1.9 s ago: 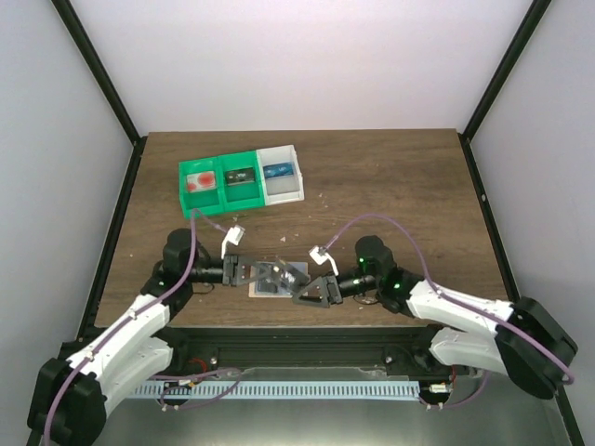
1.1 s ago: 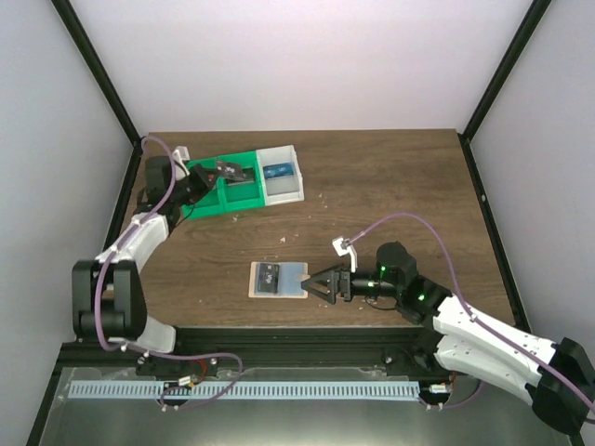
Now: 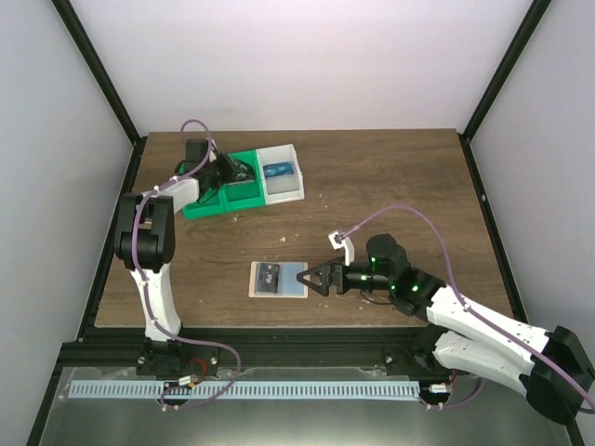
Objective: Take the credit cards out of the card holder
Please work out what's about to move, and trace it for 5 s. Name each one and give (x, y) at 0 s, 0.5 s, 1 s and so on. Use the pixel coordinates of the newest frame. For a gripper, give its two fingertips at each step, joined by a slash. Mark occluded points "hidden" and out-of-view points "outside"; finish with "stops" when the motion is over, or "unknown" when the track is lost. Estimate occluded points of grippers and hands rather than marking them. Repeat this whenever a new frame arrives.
robot's left gripper: (236, 164)/(236, 164) (236, 164)/(239, 162) (234, 161)/(239, 158) (231, 149)/(243, 142) (238, 219)/(247, 215) (265, 259)/(265, 259) (264, 271)/(264, 271) (261, 278)/(261, 278) stops
robot's right gripper: (297, 275)/(312, 268) (295, 272)/(311, 264) (296, 271)/(311, 263) (299, 262)/(322, 260) (306, 266)/(314, 267) (292, 275)/(300, 276) (277, 270)/(285, 271) (273, 274)/(280, 275) stops

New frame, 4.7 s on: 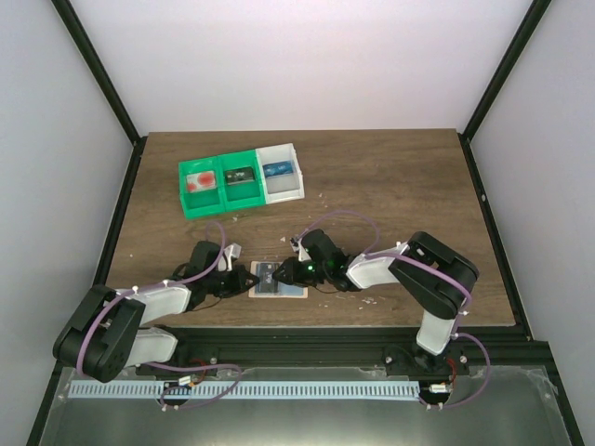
black credit card: (268, 278) (268, 278) (268, 278) (273, 277) (282, 275) (291, 283) (294, 293) (292, 295) (290, 293) stops
robot's left gripper: (261, 280)/(261, 280) (261, 280)/(261, 280) (261, 281)/(261, 281) (261, 281)/(261, 281) (258, 278)/(263, 276) (268, 258)/(275, 258) (276, 271)/(276, 273) stops
robot's right gripper: (272, 275)/(278, 276) (272, 274)/(278, 275) (274, 274)/(276, 274) (278, 274)/(278, 274) (288, 270)/(288, 270) (301, 278)/(301, 278) (302, 288)/(302, 288) (300, 287)/(300, 287) (298, 284)/(298, 284) stops

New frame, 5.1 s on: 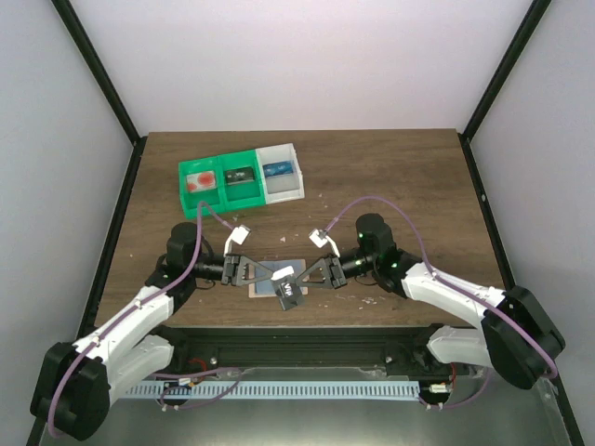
black credit card: (287, 289) (288, 270) (254, 212) (235, 175) (232, 164) (232, 164) (235, 167) (237, 169) stops
robot's left gripper: (275, 274)/(275, 274) (275, 259)/(275, 259) (233, 203)/(233, 203) (223, 165)/(223, 165) (228, 168)/(228, 168) (225, 158)/(225, 158) (234, 161)/(234, 161) (234, 163)/(234, 163) (236, 163)/(236, 163) (235, 163)/(239, 160) (232, 158)/(253, 146)
robot's right gripper: (295, 281)/(295, 281) (297, 275)/(299, 270) (306, 269)/(314, 261) (307, 270)/(315, 261) (308, 272)/(317, 263) (309, 270)/(319, 261) (310, 266)/(322, 255) (310, 265)/(323, 255) (310, 264)/(323, 254) (311, 264)/(324, 254) (314, 258)/(330, 253)

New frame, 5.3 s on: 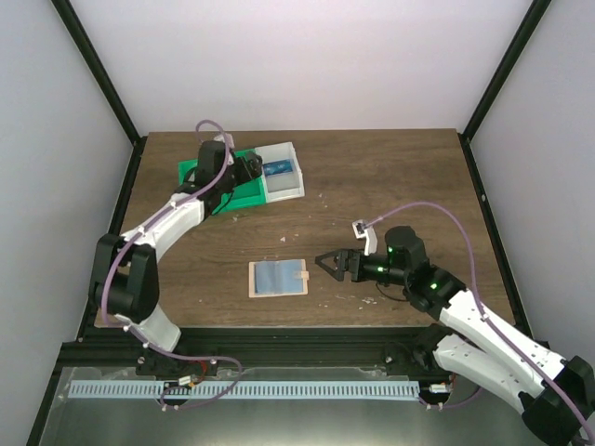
robot's left gripper: (238, 167)/(262, 157) (251, 226)/(269, 222) (258, 264)/(274, 256) (259, 269)/(273, 260) (258, 270)/(273, 262) (254, 270)/(271, 262) (256, 272)/(272, 264) (266, 276)/(281, 268) (281, 275)/(294, 266) (276, 264)/(293, 257) (254, 266)/(275, 258)
robot's right gripper: (316, 258)/(334, 257) (322, 269)/(329, 270) (310, 278)/(318, 280) (298, 280)/(306, 281) (294, 287)/(300, 288) (295, 287)/(300, 287) (295, 286)/(300, 287) (295, 286)/(300, 286) (297, 284)/(302, 284) (298, 280)/(305, 280) (291, 279)/(299, 279)

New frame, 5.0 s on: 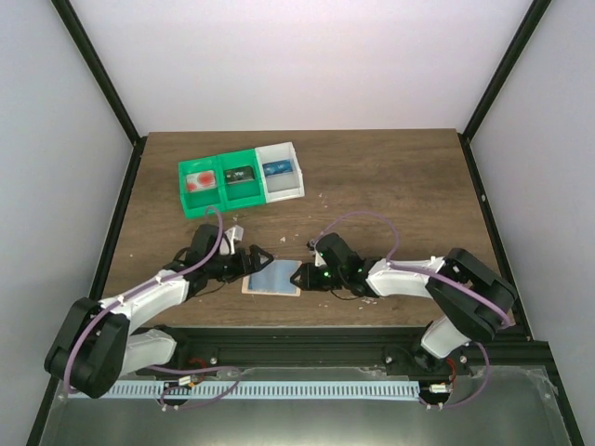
robot's left gripper: (254, 266)/(275, 259) (258, 271)/(277, 263) (267, 277)/(286, 268) (278, 274)/(295, 265) (287, 271)/(301, 261) (281, 254)/(289, 249) (261, 260)/(261, 260) (260, 274)/(260, 274) stops
robot's right gripper: (290, 279)/(299, 280) (290, 281)/(299, 282) (293, 281)/(302, 282) (296, 282)/(305, 282) (302, 272)/(312, 272) (303, 272)/(311, 272) (273, 266)/(281, 266) (268, 275)/(274, 276) (274, 275)/(279, 275) stops

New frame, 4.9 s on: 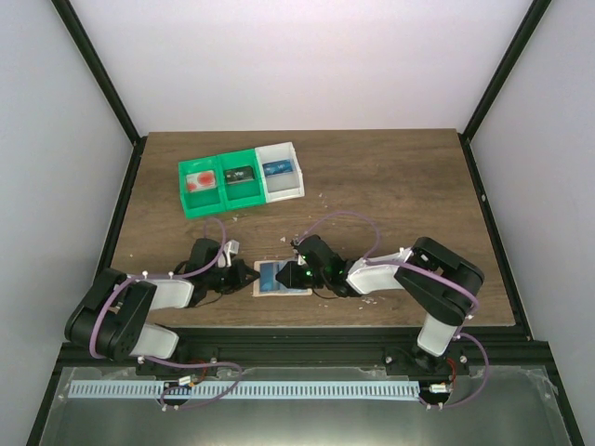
robot's right gripper: (277, 275)/(279, 275) (280, 277)/(282, 277) (277, 277)/(279, 278) (278, 278)/(280, 279) (277, 279)/(278, 279) (282, 280)/(282, 280) (291, 278)/(291, 278) stops

